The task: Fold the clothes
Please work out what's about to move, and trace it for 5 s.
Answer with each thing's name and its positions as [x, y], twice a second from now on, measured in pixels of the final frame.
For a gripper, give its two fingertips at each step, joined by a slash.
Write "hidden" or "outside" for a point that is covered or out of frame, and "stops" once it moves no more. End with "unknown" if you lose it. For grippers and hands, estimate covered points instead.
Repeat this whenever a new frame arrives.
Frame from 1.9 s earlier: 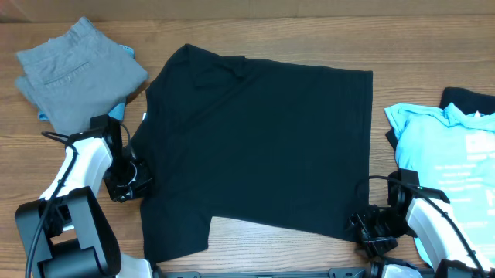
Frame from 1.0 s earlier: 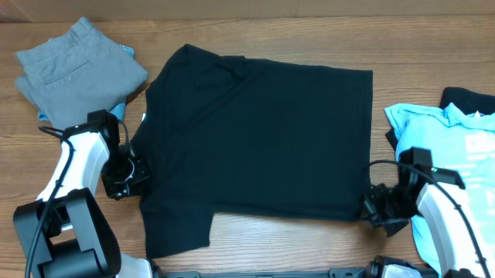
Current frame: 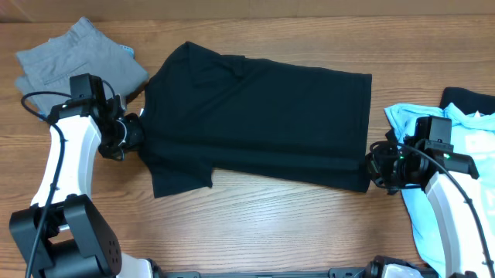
robot's left gripper: [139, 143]/[140, 142] [143, 123]/[147, 121] [137, 117]/[149, 114] [147, 148]/[163, 143] [155, 164]/[168, 160] [163, 161]/[165, 161] [148, 171]/[166, 167] [161, 178]/[161, 177] [158, 128]/[160, 128] [178, 102]/[180, 102] [186, 85]/[193, 84]
robot's right gripper: [361, 166]/[361, 166] [358, 154]/[359, 154] [356, 134]/[364, 153] [350, 150]/[364, 172] [346, 150]/[361, 170] [343, 147]/[357, 166] stops

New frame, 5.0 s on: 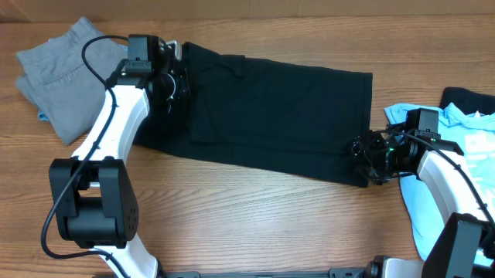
robot's left gripper: [186, 85]/[193, 84] [184, 123]/[201, 119] [189, 136]/[201, 135] [203, 122]/[203, 122] [213, 95]/[213, 95] [226, 98]/[234, 97] [198, 112]/[217, 110] [166, 133]/[166, 133] [151, 135]/[156, 133] [153, 134]/[159, 132] [157, 133]/[163, 132]
robot's right gripper: [342, 148]/[356, 168] [342, 149]/[356, 168] [342, 148]/[357, 167] [342, 147]/[357, 167] [342, 146]/[357, 165] [342, 146]/[357, 165] [342, 148]/[357, 168] [346, 154]/[359, 169] [353, 145]/[364, 157] [349, 133]/[352, 139] [340, 137]/[346, 148]

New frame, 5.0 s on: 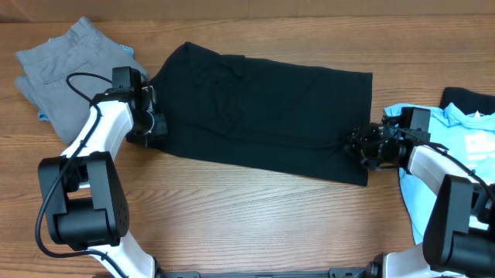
robot's left gripper: [157, 133]/[163, 132] [164, 132]/[171, 130] [168, 131]/[176, 129] [168, 132]/[177, 130] [186, 131]/[192, 130] [224, 136]/[230, 139] [218, 126]/[224, 129] [222, 112]/[223, 113] [218, 122]/[223, 124] [221, 119]/[224, 120] [221, 99]/[227, 101]
robot's right gripper: [340, 137]/[346, 148] [351, 135]/[356, 146] [317, 144]/[325, 153] [318, 116]/[323, 126] [286, 147]/[292, 154] [297, 151]/[306, 159] [310, 146]/[321, 152] [312, 150]/[324, 156] [312, 150]/[325, 157] stops

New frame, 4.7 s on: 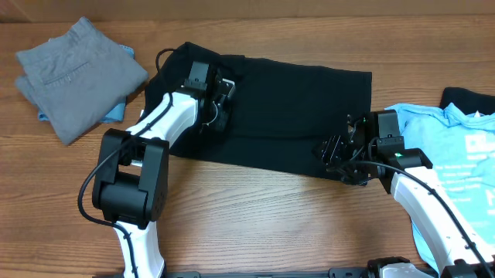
black t-shirt: [254, 114] [254, 114] [254, 114] [254, 114] [254, 114] [254, 114] [254, 114] [255, 113] [255, 113] [261, 117] [264, 119]
robot's left gripper: [221, 117]/[221, 117] [223, 108]/[234, 111] [234, 117]/[242, 121] [235, 106]/[235, 106] [229, 94]/[229, 94] [215, 98]/[217, 98] [213, 91]/[214, 91] [176, 109]/[187, 111] [163, 119]/[175, 119] [161, 132]/[170, 131] [137, 133]/[164, 131]
robot's right gripper: [314, 151]/[327, 159] [314, 151]/[327, 159] [314, 151]/[328, 159] [314, 151]/[328, 160] [314, 151]/[330, 160] [331, 164]/[351, 182] [353, 178]/[363, 193] [362, 179]/[370, 190] [360, 170]/[368, 182] [368, 187]/[371, 190] [359, 169]/[374, 186]

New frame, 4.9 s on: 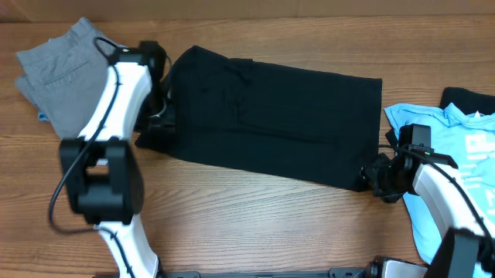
black t-shirt: [264, 119] [266, 119] [265, 121] [249, 128] [237, 137] [236, 151] [236, 163] stops
robot's left gripper: [149, 134]/[169, 133] [131, 150]/[150, 145] [148, 153]/[150, 152] [133, 176]/[133, 176] [125, 187]/[125, 187] [117, 204]/[117, 204] [100, 214]/[121, 204] [97, 150]/[126, 135] [140, 86]/[161, 81] [153, 97]/[167, 94] [155, 98]/[168, 95]
robot's right gripper: [360, 175]/[373, 189] [357, 167]/[375, 187] [357, 167]/[375, 187] [358, 183]/[369, 195] [355, 183]/[358, 187] [366, 214]/[366, 214] [365, 192]/[384, 217] [368, 147]/[389, 172] [362, 148]/[383, 173] stops

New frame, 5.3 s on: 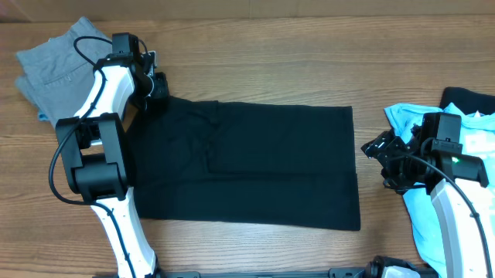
robot's left gripper: [156, 96]/[168, 94] [164, 103]/[164, 103] [157, 90]/[157, 90] [157, 94]/[157, 93] [157, 94]/[157, 94] [157, 94]/[157, 94] [157, 94]/[157, 94] [158, 92]/[158, 92] [158, 92]/[158, 92] [159, 96]/[159, 96] [156, 98]/[156, 98]
robot's right gripper: [362, 149]/[382, 173] [363, 149]/[382, 172] [365, 136]/[385, 158] [360, 121]/[378, 138] [351, 106]/[364, 119] [343, 106]/[355, 115] [346, 109]/[354, 115] [345, 106]/[357, 113] [345, 108]/[350, 110] [351, 109]/[351, 109] [357, 104]/[357, 104]

